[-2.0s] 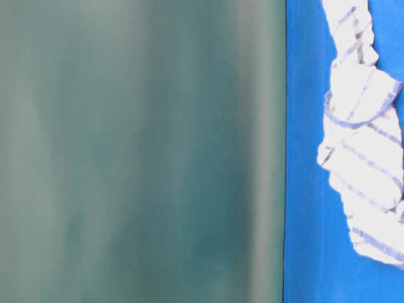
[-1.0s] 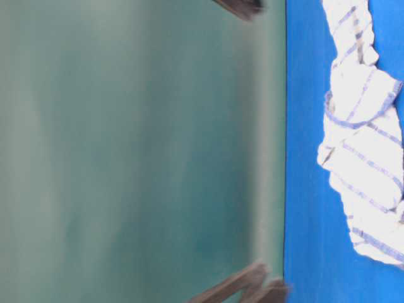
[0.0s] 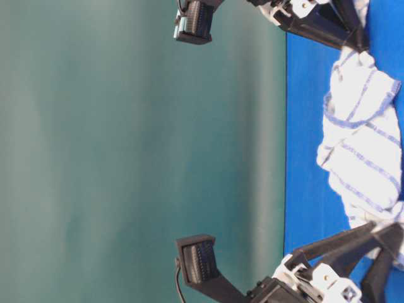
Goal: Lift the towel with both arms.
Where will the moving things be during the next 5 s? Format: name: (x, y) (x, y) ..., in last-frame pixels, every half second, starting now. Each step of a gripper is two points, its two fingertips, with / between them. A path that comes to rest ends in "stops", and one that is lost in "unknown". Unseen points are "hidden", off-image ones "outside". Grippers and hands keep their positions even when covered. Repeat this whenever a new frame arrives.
white towel with blue stripes: (364, 143) (356, 141) (235, 143) (137, 145) (114, 144) (256, 127) (357, 114) (357, 114) (357, 114) (345, 115) (325, 117)
left gripper: (375, 226)/(401, 229) (353, 234)/(360, 237) (211, 244)/(214, 248) (97, 256)/(101, 260) (51, 264)/(61, 273) (68, 264)/(79, 273) (158, 237)/(168, 244) (258, 209)/(276, 213) (335, 195)/(364, 192) (347, 190)/(374, 187) (307, 194)/(322, 195)
right gripper: (360, 50)/(367, 47) (330, 45)/(336, 43) (186, 43)/(192, 40) (83, 40)/(90, 38) (51, 40)/(58, 37) (58, 42)/(64, 38) (135, 36)/(144, 30) (234, 22)/(249, 16) (308, 7)/(330, 5) (322, 5)/(342, 4) (287, 14)/(299, 11)

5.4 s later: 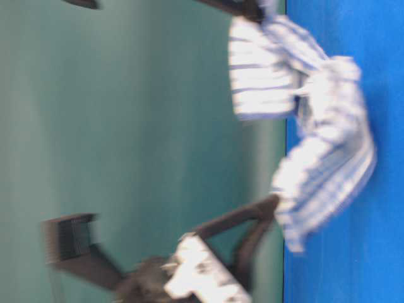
white towel with blue stripes: (308, 119) (171, 133) (83, 154) (220, 134) (358, 114) (360, 114) (360, 114) (360, 114) (360, 114) (357, 114) (293, 130)
left gripper: (275, 198)/(278, 201) (113, 219)/(117, 223) (13, 252)/(18, 256) (20, 258)/(36, 256) (28, 264)/(56, 256) (172, 253)/(181, 259) (292, 248)/(319, 259) (380, 242)/(403, 252) (385, 234)/(403, 242) (388, 238)/(394, 244) (245, 238)/(250, 243)
right gripper: (258, 21)/(263, 18) (114, 27)/(119, 25) (37, 30)/(43, 27) (42, 32)/(48, 27) (48, 33)/(54, 27) (146, 39)/(152, 33) (268, 68)/(286, 61) (362, 90)/(392, 83) (389, 93)/(403, 87) (386, 93)/(393, 88) (233, 100)/(238, 97)

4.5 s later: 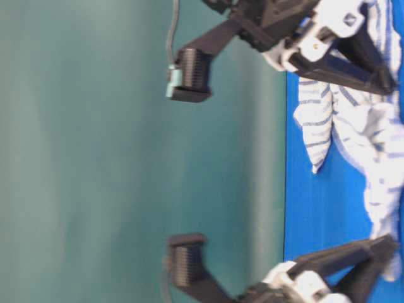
white towel with blue stripes: (357, 114) (294, 129) (210, 165) (151, 165) (147, 169) (239, 167) (333, 166) (355, 166) (356, 168) (355, 170) (344, 174)
left gripper: (389, 238)/(395, 244) (247, 238)/(251, 243) (70, 237)/(74, 241) outside outside outside (198, 260)/(207, 273) (277, 259)/(301, 266) (339, 258)/(367, 261) (351, 259)/(363, 264) (321, 259)/(326, 263)
right gripper: (387, 93)/(395, 88) (234, 100)/(239, 97) (84, 120)/(89, 117) outside outside outside (163, 91)/(177, 84) (275, 84)/(297, 77) (365, 92)/(393, 86) (377, 94)/(389, 90) (332, 99)/(337, 95)

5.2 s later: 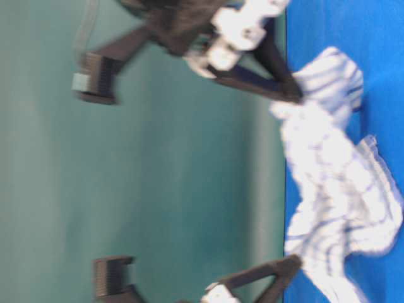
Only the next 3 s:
white towel with blue stripes: (336, 177) (187, 170) (66, 164) (54, 161) (135, 162) (262, 168) (360, 174)
left gripper: (297, 258)/(301, 262) (125, 271)/(129, 275) (4, 282)/(7, 288) outside outside outside (158, 256)/(165, 262)
right gripper: (297, 102)/(302, 98) (121, 94)/(126, 90) outside outside outside outside (160, 79)/(169, 74)

